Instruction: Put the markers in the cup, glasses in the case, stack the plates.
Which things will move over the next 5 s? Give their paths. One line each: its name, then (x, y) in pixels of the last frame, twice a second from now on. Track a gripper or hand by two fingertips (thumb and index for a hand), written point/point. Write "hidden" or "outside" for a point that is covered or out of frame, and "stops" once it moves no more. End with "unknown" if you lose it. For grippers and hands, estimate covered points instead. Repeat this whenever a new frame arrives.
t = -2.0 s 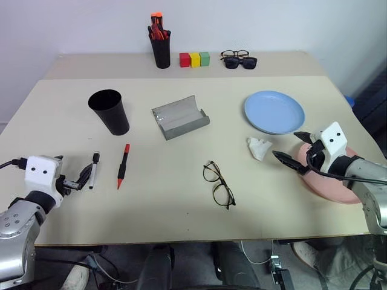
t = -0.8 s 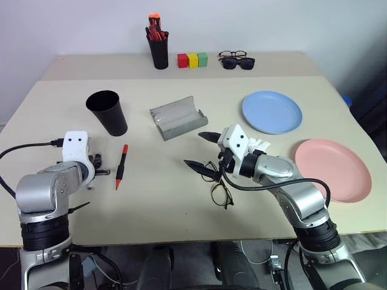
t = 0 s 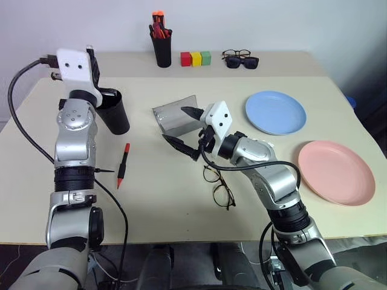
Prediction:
black and white marker: (93, 66) hidden (106, 118) (106, 118) hidden hidden hidden (106, 118) stops
red and black marker: (123, 166) (123, 166) (123, 166) (121, 167) (140, 111) (91, 63) (103, 91) (110, 108) stops
grey glasses case: (180, 118) (180, 118) (180, 118) (180, 118) (180, 118) (180, 118) (180, 118) (180, 118) (177, 118) (175, 146) (173, 149)
left gripper: (94, 58)/(90, 58) (99, 67)/(74, 68) (124, 128)/(96, 126) (131, 155)/(113, 153) (146, 101)/(140, 98) (93, 56)/(88, 56) (141, 78)/(124, 68) (178, 129)/(158, 116) (180, 133)/(178, 129) (167, 164)/(165, 159) (166, 169)/(162, 149)
right gripper: (161, 134)/(180, 108) (164, 135)/(182, 109) (165, 138)/(184, 112) (165, 141)/(183, 114) (166, 142)/(183, 115) (160, 138)/(178, 110) (176, 137)/(193, 111) (197, 137)/(214, 112) (206, 149)/(222, 124) (207, 166)/(223, 142) (211, 182)/(226, 164)

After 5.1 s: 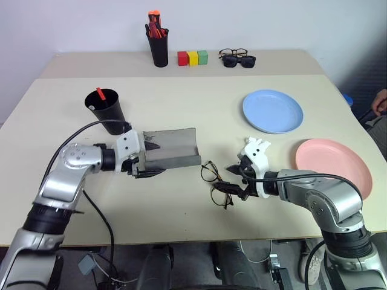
grey glasses case: (172, 149) (172, 149) (172, 149) (172, 149) (172, 151) (170, 160) (166, 170) (167, 175) stops
round thin-framed glasses: (220, 184) (196, 161) (173, 142) (172, 155) (174, 156) (171, 161) (169, 169) hidden hidden hidden hidden
blue plate: (274, 112) (274, 112) (274, 112) (274, 112) (274, 112) (274, 112) (274, 112) (274, 112) (301, 125) (345, 158) (337, 170)
left gripper: (166, 170)/(161, 147) (150, 173)/(138, 154) (136, 171)/(119, 156) (142, 158)/(126, 145) (171, 113)/(165, 110) (173, 133)/(167, 129) (173, 152)/(169, 147) (172, 144)/(168, 140) (180, 141)/(176, 137) (193, 143)/(190, 138) (187, 146)/(184, 141)
right gripper: (212, 185)/(226, 169) (194, 159)/(199, 152) (172, 139)/(174, 134) (172, 155)/(176, 144) (190, 162)/(197, 143) (204, 163)/(211, 143) (218, 154)/(225, 137) (244, 129)/(249, 118) (275, 139)/(278, 132) (303, 164)/(309, 156) (247, 154)/(263, 141)
human hand: (379, 110)/(378, 115) (376, 109)/(375, 114) (373, 108)/(372, 113) (372, 108)/(372, 113) (377, 110)/(377, 115) (375, 109)/(375, 114) (373, 107)/(372, 112) (371, 106)/(371, 112) (376, 109)/(375, 114) stops

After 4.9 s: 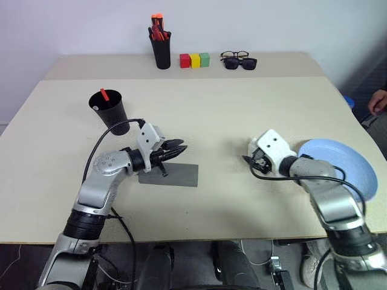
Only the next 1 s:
crumpled white tissue: (259, 148) (273, 143) (317, 163)
left gripper: (187, 146)/(184, 141) (184, 147)/(180, 142) (161, 144)/(157, 140)
right gripper: (242, 156)/(261, 142) (266, 147)/(274, 138) (295, 139)/(313, 131)

